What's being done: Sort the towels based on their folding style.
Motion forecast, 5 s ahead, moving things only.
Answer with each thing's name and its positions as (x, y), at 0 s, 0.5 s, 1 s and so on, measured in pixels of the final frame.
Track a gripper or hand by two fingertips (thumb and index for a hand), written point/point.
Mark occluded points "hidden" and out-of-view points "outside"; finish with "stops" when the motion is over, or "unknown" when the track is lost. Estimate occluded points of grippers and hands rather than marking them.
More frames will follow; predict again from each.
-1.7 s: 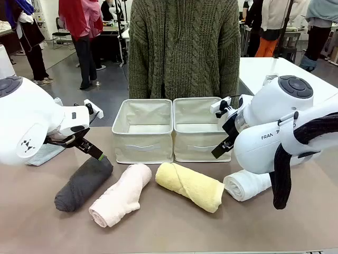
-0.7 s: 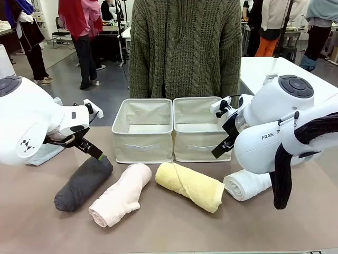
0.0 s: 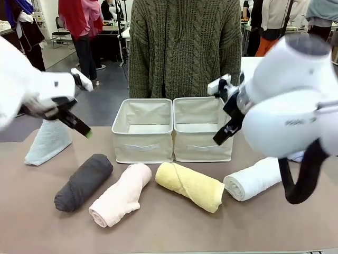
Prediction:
hand on the right: outside outside outside outside outside outside outside outside outside (228, 101)/(233, 106) (227, 72)/(234, 76)
robot's left gripper: (91, 137)/(73, 124) (60, 90)/(43, 75) (58, 85)/(40, 68) (54, 86)/(42, 73) (5, 73)/(9, 69) outside outside outside stops
robot's right gripper: (235, 129)/(216, 144) (255, 70)/(227, 86) (258, 60)/(228, 76) (267, 57)/(240, 66) (324, 44)/(313, 36) outside outside outside outside outside outside

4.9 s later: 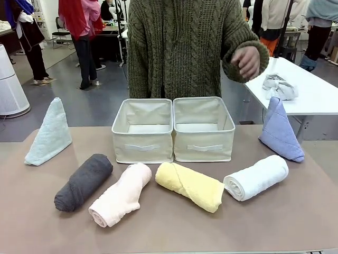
yellow rolled towel: (190, 186) (190, 186) (190, 186) (190, 187) (191, 174) (202, 114) (204, 92) (202, 99) (201, 110) (200, 119) (199, 120)
hand on the left: outside outside outside outside outside outside (158, 102)/(155, 107) (164, 101)/(161, 105) (172, 100)/(168, 103) (178, 98)/(174, 101) outside
hand on the right: (232, 62)/(240, 66) (208, 111)/(211, 117) (184, 159)/(183, 168) (179, 178)/(178, 190) (183, 164)/(181, 179) (198, 107)/(196, 122) (203, 86)/(200, 100) (201, 92)/(198, 106) (197, 103)/(195, 117) (196, 109)/(195, 122) (203, 96)/(203, 105)
robot's left gripper: outside outside outside outside outside (38, 98)/(17, 88) (50, 116)/(32, 107) (51, 116)/(33, 108) (53, 115)/(35, 107) (66, 111)/(48, 103) (66, 109)/(48, 101)

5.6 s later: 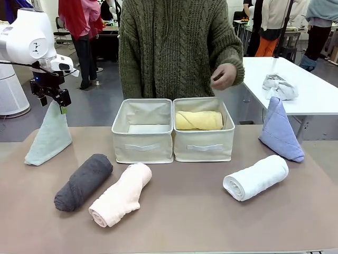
pink rolled towel: (121, 195) (121, 195) (121, 195) (121, 195) (121, 195) (121, 195) (121, 195) (122, 196) (121, 195) (123, 170) (134, 113)
pale teal triangular towel: (50, 135) (50, 135) (50, 135) (48, 136) (15, 106) hidden hidden hidden (2, 141) stops
hand on the left: outside outside outside outside (139, 51)/(136, 57) (136, 91)/(126, 97) (131, 142)/(113, 147) (132, 181)/(105, 184) (134, 193)/(102, 193) (133, 168)/(104, 168) (146, 108)/(117, 110)
hand on the right: (212, 79)/(213, 84) outside outside outside outside outside outside (232, 118)/(234, 123) (230, 116)/(232, 121) (230, 116)/(232, 121) (232, 118)/(234, 123)
robot's left gripper: (60, 114)/(50, 109) (56, 111)/(54, 110) (58, 114)/(55, 112) (56, 113)/(53, 112) (11, 76)/(9, 74) outside outside outside outside outside outside

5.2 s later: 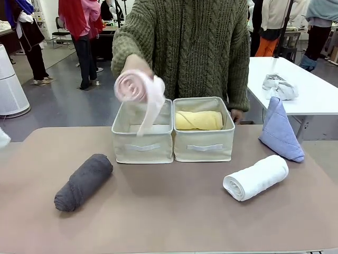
pink rolled towel: (139, 90) (163, 96) (187, 102) (202, 109) (201, 116) (200, 122) (200, 126) stops
pale teal triangular towel: (3, 139) (22, 123) (40, 108) (60, 95) (84, 88) (106, 85) (116, 91) (127, 101) (139, 110) (147, 121) (149, 130)
hand on the left: (151, 84)/(122, 86) (170, 89)/(151, 95) (189, 95)/(181, 104) (205, 101)/(204, 112) (212, 108)/(210, 119) (209, 117)/(209, 127) (207, 120)/(209, 131) (208, 118)/(210, 129) (210, 116)/(211, 127) (204, 99)/(206, 110) (167, 87)/(171, 95)
hand on the right: (232, 119)/(234, 124) (227, 109)/(230, 115) (222, 99)/(226, 107) (218, 95)/(223, 102) (217, 97)/(223, 103) (217, 97)/(223, 103) (219, 100)/(225, 105) (224, 107)/(228, 112) (229, 114)/(231, 119) (231, 119)/(233, 123) outside
robot's left gripper: outside (29, 64)/(26, 62) (51, 66)/(48, 64) (55, 65)/(53, 63) (90, 57)/(88, 55) (120, 59)/(119, 56) (121, 61)/(119, 58) (148, 70)/(148, 67) (155, 87)/(154, 85) (156, 101)/(156, 98) (157, 117)/(157, 115)

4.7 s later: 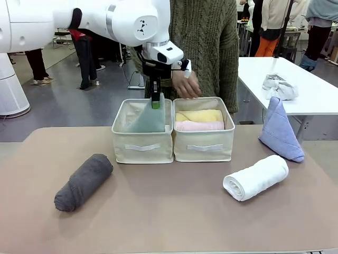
pale teal triangular towel: (148, 126) (149, 133) stops
hand on the left: (197, 85)/(201, 94) (147, 89)/(151, 95) outside outside outside outside outside outside outside outside outside
hand on the right: outside outside outside outside outside outside (215, 74)/(217, 78) (219, 76)/(227, 82) (227, 90)/(243, 99) (236, 140)/(254, 155) (242, 158)/(259, 178)
robot's left gripper: (156, 108)/(156, 105) (157, 121)/(157, 119) (156, 127)/(158, 115) (155, 127)/(156, 117) (155, 124)/(156, 112) (102, 77)/(104, 65) (57, 92)/(57, 81) (57, 96)/(56, 86) (50, 90)/(52, 81) outside outside

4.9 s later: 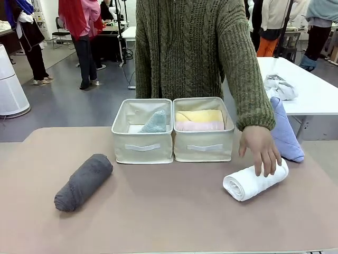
white rolled towel: (256, 178) (256, 178) (256, 178) (255, 177) (251, 157) (245, 86) (226, 98) (208, 111) (203, 124) (203, 133) (203, 136)
hand on the left: outside outside outside outside outside (152, 102)/(149, 107) (163, 100)/(159, 104) (173, 99)/(169, 102) stops
hand on the right: (241, 157)/(258, 176) (244, 166)/(262, 188) (246, 171)/(263, 193) (245, 170)/(260, 189) (243, 145)/(259, 166) (239, 74)/(247, 91) (220, 88)/(224, 103) (202, 101)/(201, 115) (197, 116)/(196, 129) (194, 125)/(196, 137) (192, 127)/(197, 138)
robot's right gripper: outside outside outside outside outside/(336, 98) outside outside outside outside outside outside/(337, 94)

